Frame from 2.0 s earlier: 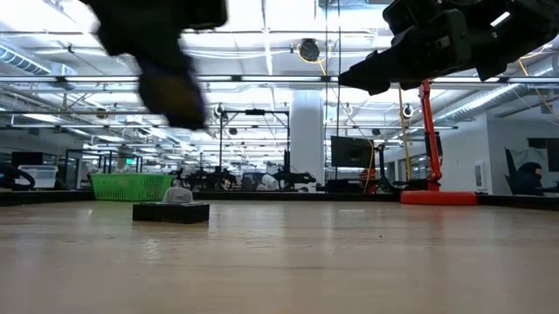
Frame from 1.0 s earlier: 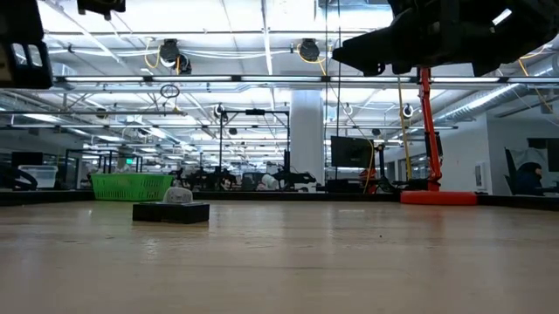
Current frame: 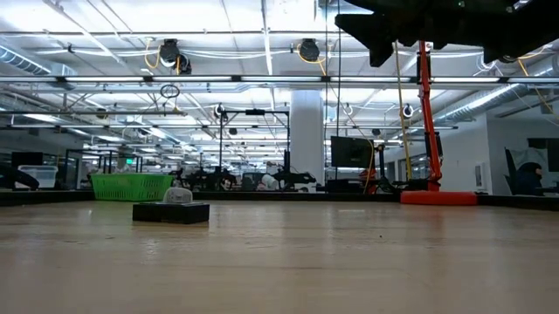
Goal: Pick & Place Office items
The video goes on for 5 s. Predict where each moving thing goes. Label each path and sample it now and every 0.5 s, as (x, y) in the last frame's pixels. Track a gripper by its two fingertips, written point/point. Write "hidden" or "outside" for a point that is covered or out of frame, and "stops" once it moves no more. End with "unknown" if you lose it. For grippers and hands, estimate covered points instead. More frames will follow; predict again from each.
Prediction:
robot's left gripper: outside outside outside outside outside (9, 211)/outside (46, 228)/outside (52, 168)/outside (1, 200)/outside outside outside
robot's right gripper: (340, 2)/(331, 24) (338, 7)/(332, 28) (331, 10)/(326, 32) (332, 3)/(327, 24) (332, 3)/(327, 24) (331, 8)/(326, 30) stops

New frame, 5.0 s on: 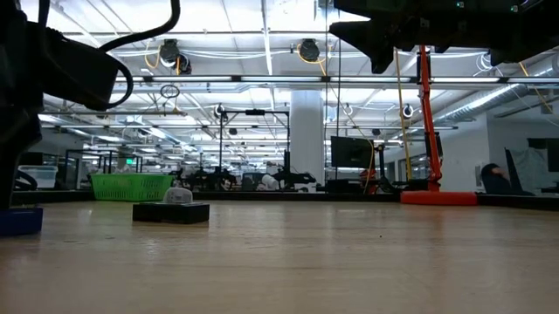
small blue box: (15, 222) (10, 163) hidden hidden hidden hidden hidden hidden hidden hidden hidden
robot's left gripper: outside outside outside outside outside outside outside outside (109, 45)/(87, 2) (178, 180)/(191, 185) (172, 192)/(185, 194)
robot's right gripper: (332, 9)/(326, 31) (332, 11)/(326, 33) (332, 11)/(326, 33) (332, 11)/(326, 33) (332, 11)/(326, 33) (332, 11)/(326, 33) (332, 11)/(326, 33) (332, 11)/(326, 33) (332, 11)/(326, 33) (331, 15)/(326, 37) (332, 21)/(326, 43)

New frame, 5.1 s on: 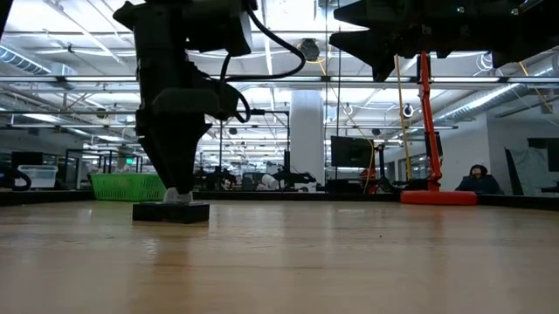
purple and white charger plug: (178, 200) (179, 200) (179, 200) (187, 200) (213, 201) (222, 202) (242, 202) (245, 202) (245, 202) (244, 193) (226, 148)
robot's left gripper: (170, 190)/(182, 191) (170, 185)/(176, 191) (174, 188)/(176, 192) (170, 206)/(172, 209) (180, 207)/(181, 211) (210, 200)/(204, 204) (239, 190)/(237, 190) (234, 193)/(248, 186) (239, 212)/(257, 211) (247, 209)/(255, 209) (238, 146)/(244, 143)

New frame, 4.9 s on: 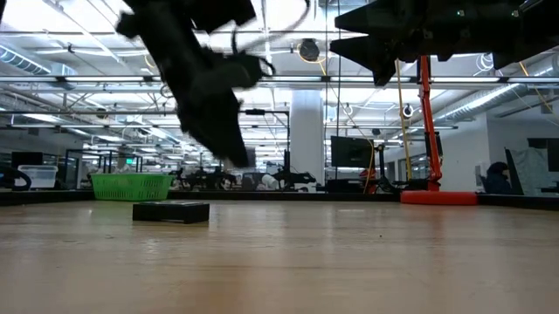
purple and white charger plug: (239, 158) (173, 109) (145, 130) (128, 142) hidden hidden hidden hidden hidden hidden hidden
robot's left gripper: (242, 170)/(248, 168) (182, 116)/(187, 112) (148, 136)/(158, 134) (126, 149)/(138, 147) (139, 150)/(150, 148) (144, 161)/(156, 160) (127, 175)/(141, 176) (128, 174)/(150, 175) (144, 116)/(163, 111) (147, 59)/(151, 36) (158, 54)/(146, 30)
robot's right gripper: (332, 29)/(327, 50) (332, 27)/(327, 49) (332, 26)/(327, 49) (331, 24)/(326, 46) (330, 20)/(325, 41) (330, 19)/(325, 41) (333, 19)/(327, 43) (333, 19)/(327, 43) (333, 19)/(327, 43) (323, 11)/(315, 38) (219, 127)/(232, 137)

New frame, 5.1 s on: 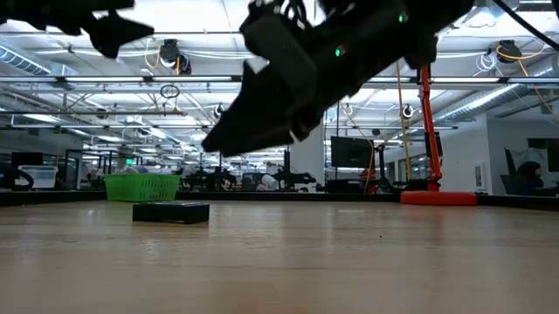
flat black box: (171, 213) (171, 213) (171, 208) (183, 156) (228, 30) (225, 22) (210, 10) (174, 5) (139, 10) (109, 16) (65, 24)
robot's left gripper: (156, 35)/(139, 8) outside outside (163, 11)/outside (196, 43)/outside (225, 35)/outside (224, 10)/(223, 0) outside outside outside outside
robot's right gripper: (208, 145)/(222, 151) (178, 195)/(207, 195) (183, 219)/(203, 215) (206, 176)/(213, 171) (236, 35)/(245, 26) (236, 33)/(245, 24) (233, 36)/(249, 26) (256, 7)/(270, 22) (390, 57)/(387, 65) (409, 60)/(399, 76) (414, 74)/(404, 86)

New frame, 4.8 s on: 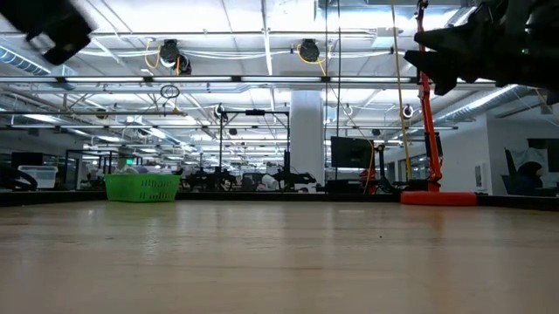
robot's left gripper: outside outside outside outside outside outside (114, 2)/outside (134, 41)/(110, 11) (144, 70)/(126, 46) (146, 91)/(130, 72) (146, 88)/(130, 71)
robot's right gripper: (414, 63)/(404, 77) (413, 83)/(403, 94) stops

